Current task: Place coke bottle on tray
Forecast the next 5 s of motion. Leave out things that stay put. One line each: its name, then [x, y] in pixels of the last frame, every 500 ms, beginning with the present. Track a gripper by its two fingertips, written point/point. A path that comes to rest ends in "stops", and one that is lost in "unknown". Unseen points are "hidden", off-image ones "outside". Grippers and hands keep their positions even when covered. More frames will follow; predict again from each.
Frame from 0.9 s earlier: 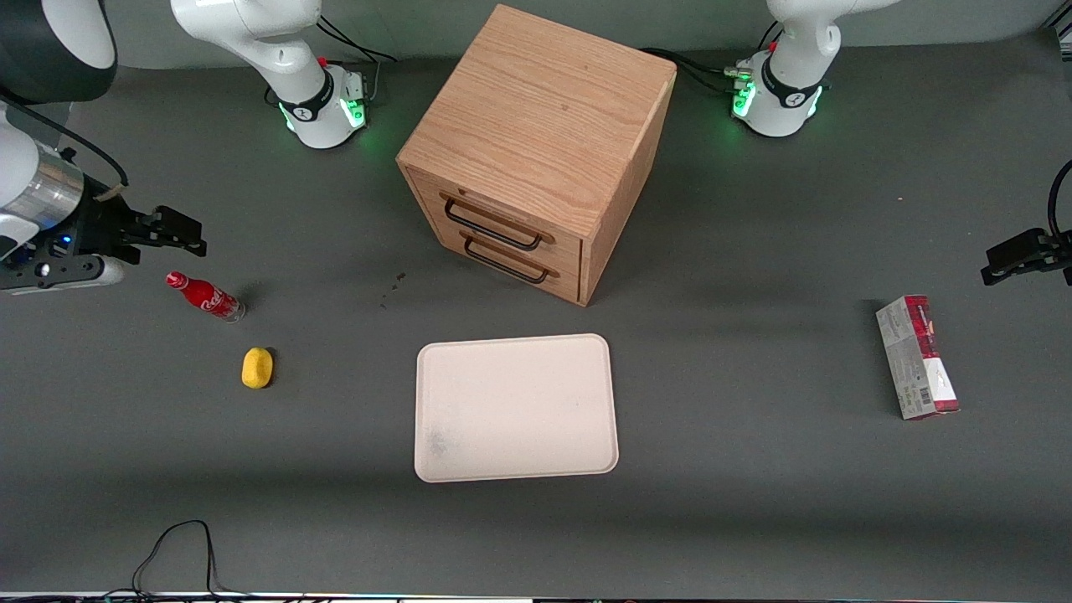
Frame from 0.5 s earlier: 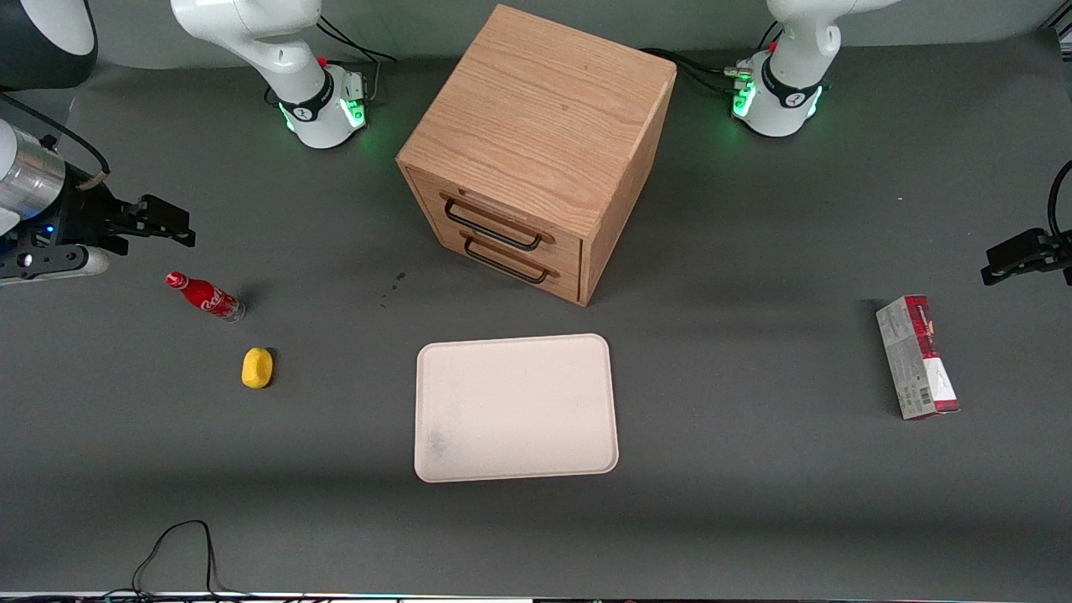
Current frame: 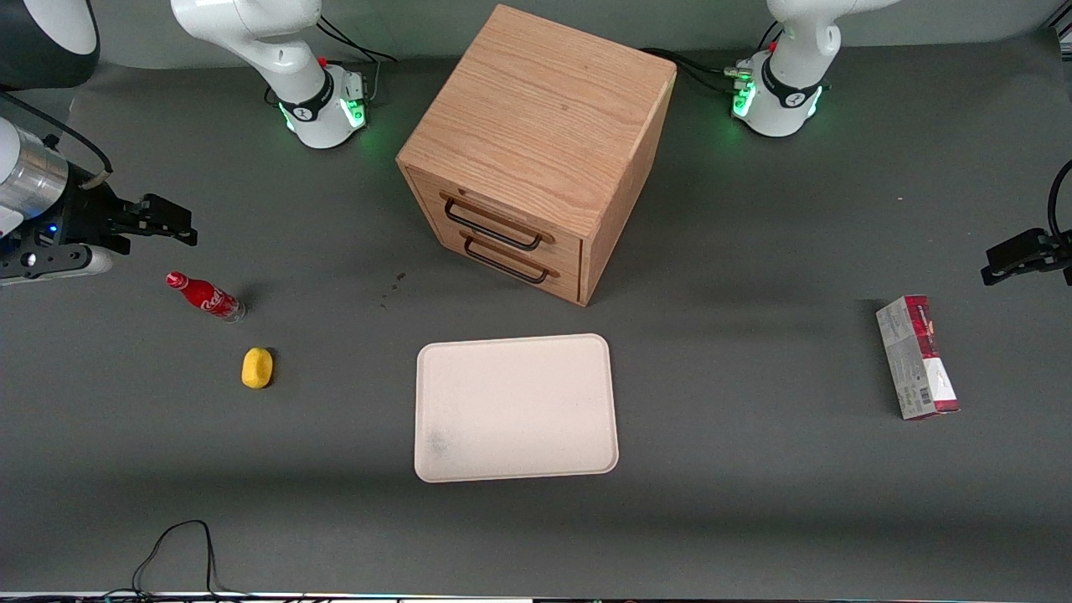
red coke bottle: [206, 296] [206, 296] [206, 296] [206, 296] [206, 296] [206, 296] [206, 296] [206, 296] [185, 290] [162, 283] [151, 287]
gripper: [131, 248]/[193, 240] [84, 241]/[145, 233] outside/[58, 212] [44, 235]/[101, 224] [116, 271]/[166, 261] [142, 282]/[190, 273] [152, 287]/[198, 278] [163, 287]/[192, 281] [169, 285]/[185, 283] [147, 275]/[163, 272] [79, 260]/[99, 257]

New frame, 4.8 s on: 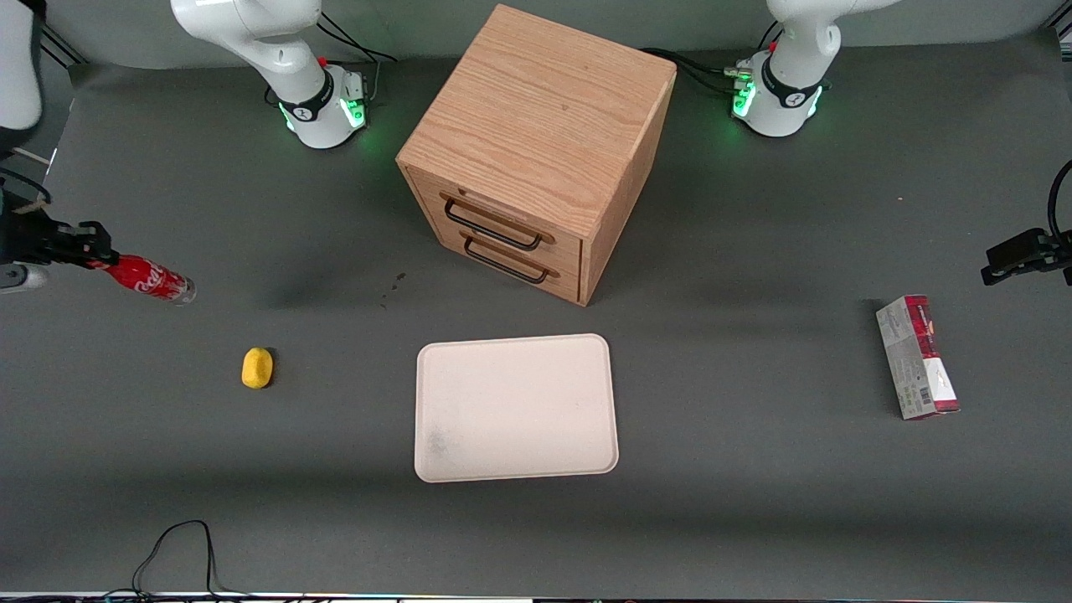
red coke bottle: [147, 278] [158, 304] [245, 353] [372, 411] [420, 432] [429, 434] stops
gripper: [97, 263]/[116, 261] [76, 281]/[98, 279] [198, 344]/[218, 345] [346, 402]/[363, 406] [391, 419]/[408, 424] [404, 418]/[421, 422] [397, 421]/[425, 427] [387, 417]/[439, 427] [382, 418]/[434, 429] [291, 380]/[349, 389] [184, 306]/[246, 306]

